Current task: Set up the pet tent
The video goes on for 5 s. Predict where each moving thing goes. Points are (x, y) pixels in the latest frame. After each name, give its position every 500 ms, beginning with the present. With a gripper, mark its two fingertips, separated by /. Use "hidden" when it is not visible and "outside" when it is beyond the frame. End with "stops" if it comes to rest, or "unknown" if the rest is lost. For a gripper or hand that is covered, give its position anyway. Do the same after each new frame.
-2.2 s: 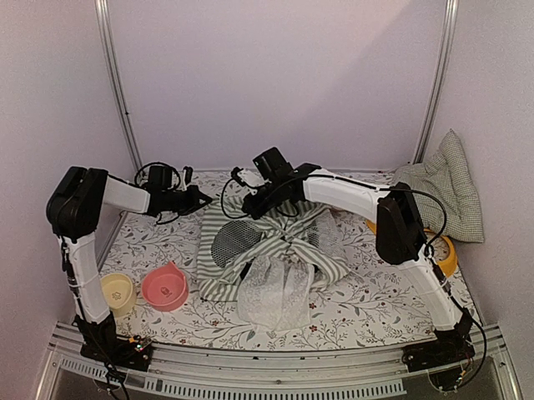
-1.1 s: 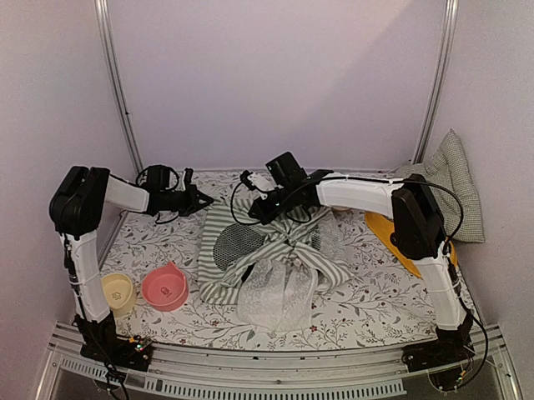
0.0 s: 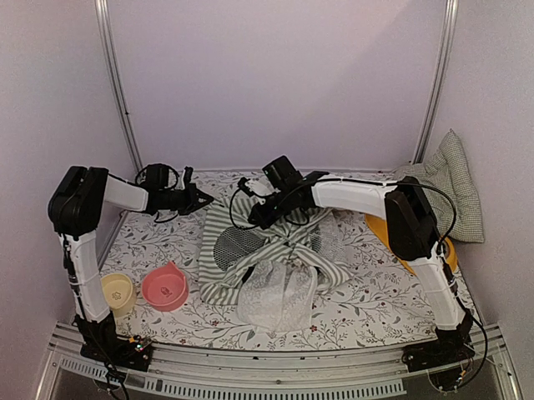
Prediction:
green striped fabric pet tent: (271, 258) (271, 258) (271, 257) (270, 257) (269, 256) (266, 254) (261, 249) stops
robot's left gripper: (210, 199)/(210, 199) (210, 198)/(210, 198) (209, 198)/(209, 198) (209, 197)/(209, 197) (210, 196)/(210, 196) (213, 192)/(213, 192) (211, 187)/(218, 184) (197, 181)/(205, 177) (214, 198)/(221, 194) (224, 209)/(224, 209) (225, 206)/(225, 206)
robot's right gripper: (251, 221)/(252, 221) (251, 218)/(252, 218) (252, 217)/(252, 216) (251, 215)/(252, 215) (250, 215)/(250, 215) (246, 212)/(247, 212) (241, 205)/(242, 205) (238, 199)/(239, 199) (237, 202)/(237, 202) (235, 207)/(236, 206) (245, 205)/(261, 196)

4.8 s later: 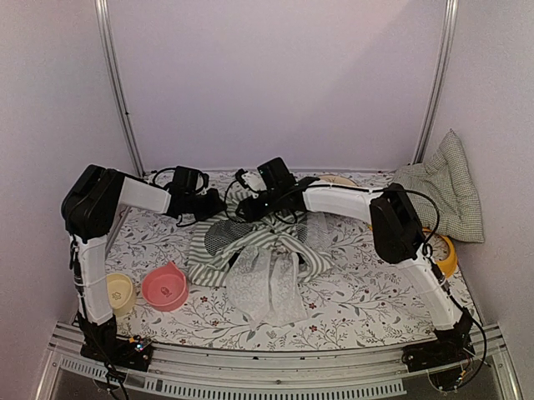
green striped fabric pet tent: (258, 249) (258, 249) (257, 249) (257, 249) (255, 248) (272, 261) (291, 275) stops
robot's left gripper: (226, 206)/(226, 206) (225, 205)/(225, 205) (222, 201)/(222, 201) (222, 200)/(222, 200) (222, 196)/(222, 196) (233, 224)/(233, 224) (240, 237)/(244, 234) (210, 223)/(214, 220) (218, 227)/(222, 221) (227, 214)/(228, 213) (217, 209)/(217, 209)
robot's right gripper: (236, 213)/(249, 206) (295, 225)/(312, 216) (335, 280)/(355, 269) (345, 280)/(345, 280) (309, 255)/(320, 249) (278, 217)/(306, 207) (234, 202)/(248, 192) (235, 216)/(242, 210) (236, 221)/(238, 219) (236, 222)/(238, 219) (256, 243)/(258, 242)

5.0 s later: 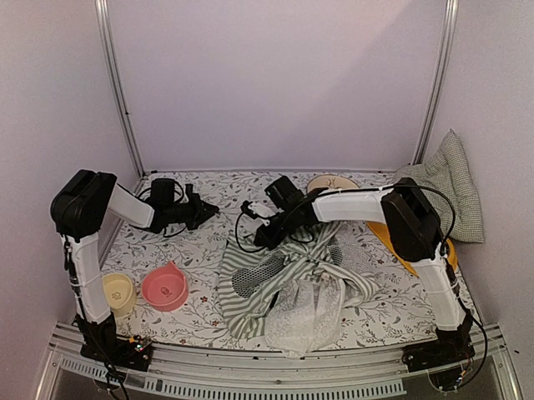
robot's left gripper: (217, 209)/(217, 209) (228, 205)/(228, 205) (229, 202)/(229, 202) (228, 202)/(228, 202) (213, 221)/(220, 213) (210, 238)/(216, 231) (218, 232)/(222, 227) (217, 237)/(223, 232) (225, 232)/(225, 232) (223, 233)/(228, 228) (225, 248)/(230, 242)
robot's right gripper: (256, 243)/(258, 242) (237, 208)/(244, 202) (235, 217)/(239, 214) (241, 227)/(241, 226) (241, 220)/(244, 219) (232, 218)/(238, 213) (236, 218)/(236, 217) (239, 219)/(240, 219) (243, 219)/(243, 219) (247, 221)/(247, 221) (244, 213)/(244, 213)

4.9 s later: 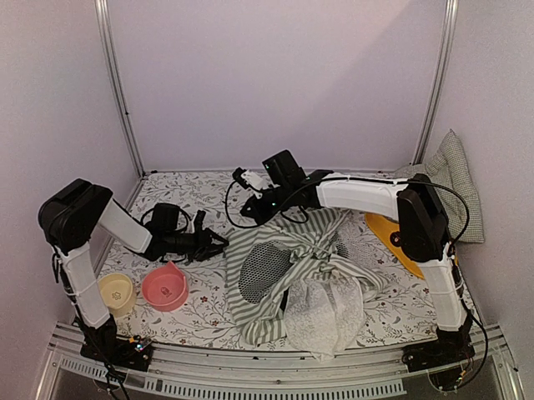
green striped fabric pet tent: (302, 277) (300, 277) (295, 275) (293, 274) (292, 273) (292, 273) (291, 273) (288, 271) stops
robot's left gripper: (223, 249)/(228, 243) (232, 237)/(232, 237) (223, 225)/(223, 225) (222, 227)/(222, 227) (220, 225)/(220, 225) (219, 225)/(219, 225) (218, 223)/(218, 223) (221, 215)/(221, 215) (222, 218)/(222, 218) stops
robot's right gripper: (243, 213)/(244, 213) (244, 214)/(244, 214) (253, 235)/(253, 234) (255, 229)/(255, 228) (254, 228)/(254, 227) (254, 228)/(254, 227) (254, 227)/(254, 227) (250, 222)/(251, 222) (249, 224)/(249, 223) (248, 222)/(248, 222) (246, 228)/(246, 228)

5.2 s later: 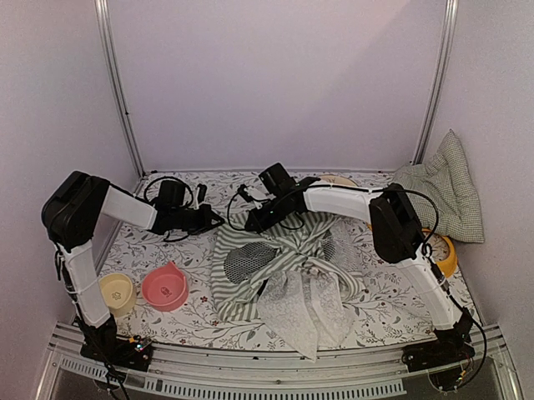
green striped fabric pet tent: (285, 273) (284, 272) (282, 272) (279, 271) (279, 267) (278, 264) (276, 262) (273, 261) (271, 259) stops
robot's left gripper: (222, 221)/(222, 221) (221, 225)/(221, 225) (219, 222)/(219, 222) (217, 221)/(217, 221) (217, 217)/(217, 217) (219, 208)/(219, 208) (216, 207)/(216, 207) (216, 207)/(216, 207) (215, 203)/(215, 203) stops
robot's right gripper: (246, 228)/(246, 228) (240, 224)/(240, 224) (227, 211)/(229, 210) (241, 214)/(250, 209) (308, 261)/(326, 250) (353, 286)/(378, 279) (368, 305)/(392, 298) (363, 294)/(364, 294) (332, 274)/(346, 269) (365, 305)/(379, 300) (362, 302)/(372, 298)

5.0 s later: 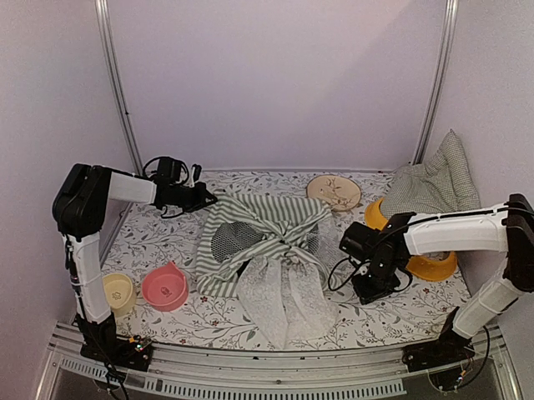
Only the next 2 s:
robot's left gripper: (215, 200)/(215, 200) (213, 199)/(213, 199) (212, 196)/(212, 196) (208, 201)/(208, 201) (228, 223)/(228, 223)
robot's right gripper: (362, 302)/(372, 298) (361, 302)/(368, 298) (344, 275)/(345, 275) (351, 284)/(352, 283) (269, 214)/(288, 201)

